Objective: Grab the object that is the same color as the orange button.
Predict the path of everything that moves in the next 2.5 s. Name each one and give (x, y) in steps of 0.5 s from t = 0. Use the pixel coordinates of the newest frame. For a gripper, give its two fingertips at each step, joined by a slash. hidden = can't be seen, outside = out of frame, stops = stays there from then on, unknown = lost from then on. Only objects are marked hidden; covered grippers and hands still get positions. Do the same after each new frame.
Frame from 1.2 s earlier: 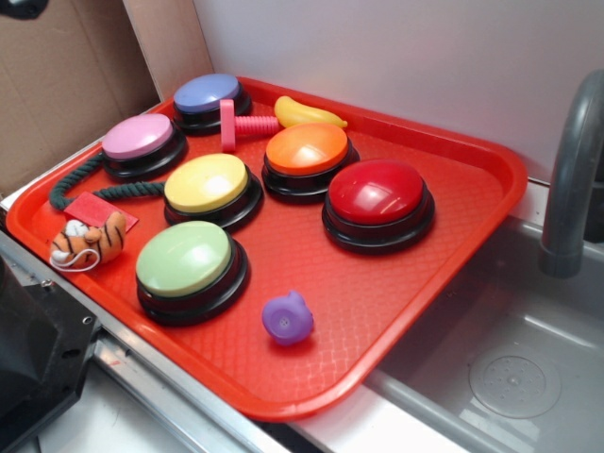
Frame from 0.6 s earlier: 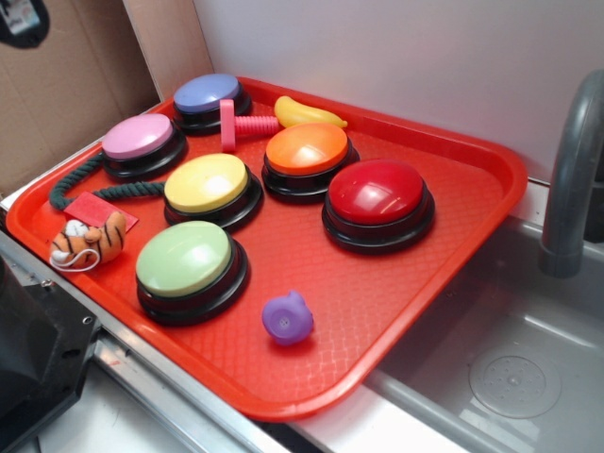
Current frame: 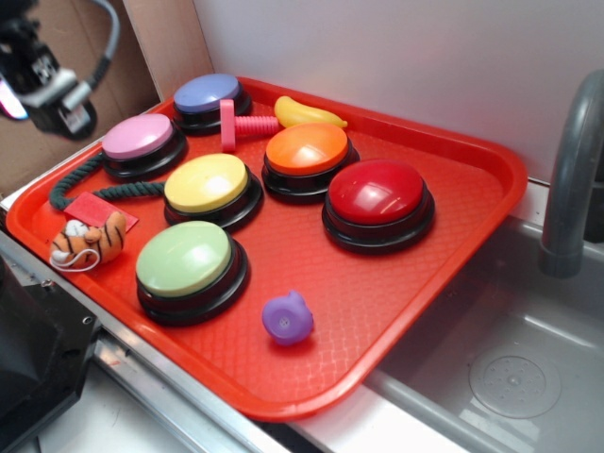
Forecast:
orange striped plush tiger: (88, 243) (88, 243) (88, 243) (89, 240) (81, 217) (72, 193)
robot's right gripper: (37, 113)/(85, 126) (73, 185)/(115, 201) (63, 212)/(101, 238) (73, 236)/(110, 258) (82, 247)/(110, 262) (71, 201)/(103, 209)

